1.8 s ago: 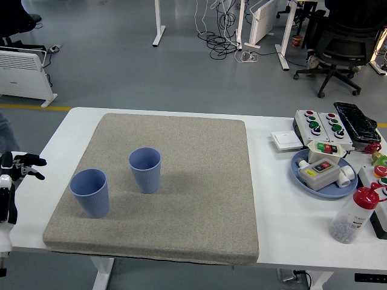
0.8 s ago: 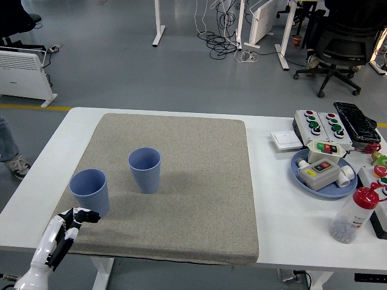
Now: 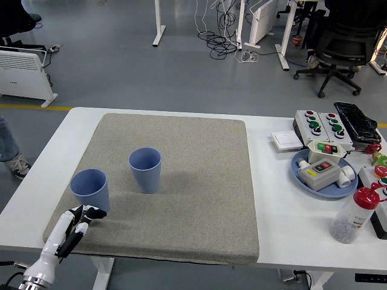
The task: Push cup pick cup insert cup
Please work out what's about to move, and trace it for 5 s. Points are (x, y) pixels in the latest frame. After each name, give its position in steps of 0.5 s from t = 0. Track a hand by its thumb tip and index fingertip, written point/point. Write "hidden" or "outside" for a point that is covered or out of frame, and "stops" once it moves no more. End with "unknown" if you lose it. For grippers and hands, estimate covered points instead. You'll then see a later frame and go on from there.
blue ribbed cup: (90, 193) (92, 190) (94, 182) (96, 174) (96, 169) (97, 165) (97, 160) stops
white and black robot hand: (92, 209)/(106, 213) (97, 205)/(111, 211) (105, 197)/(117, 201) (110, 188)/(121, 192) (108, 183)/(117, 187) (108, 177)/(118, 181) (110, 171)/(119, 175) (110, 168)/(119, 172) (126, 157)/(132, 154) (150, 148)/(152, 130) (155, 175)/(161, 133)

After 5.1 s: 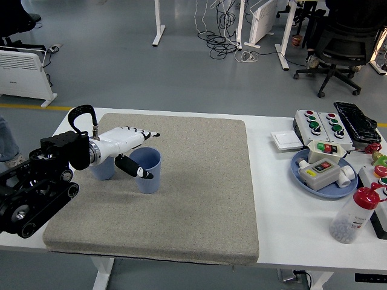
blue ribbed cup: (145, 170) (145, 170) (144, 169) (143, 150) (101, 111) (88, 117) (89, 128) (94, 144) (96, 152) stops
white and black robot hand: (153, 176)/(160, 135) (149, 179)/(158, 147) (148, 178)/(157, 149) (149, 159)/(156, 127) (107, 120)/(111, 87) (94, 125)/(96, 93) (96, 136)/(98, 105) (99, 141)/(99, 105) (107, 130)/(103, 88) (82, 81)/(78, 61) (29, 84)/(43, 80)

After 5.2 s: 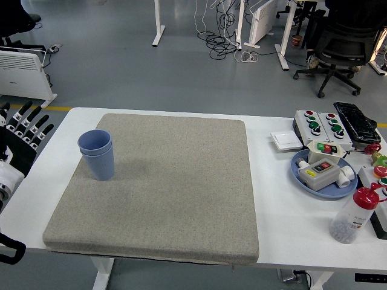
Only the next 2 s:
white and black robot hand: (8, 103)/(31, 101) (7, 137)/(28, 135) (2, 142)/(19, 139) (0, 144)/(14, 141) (0, 145)/(12, 142)

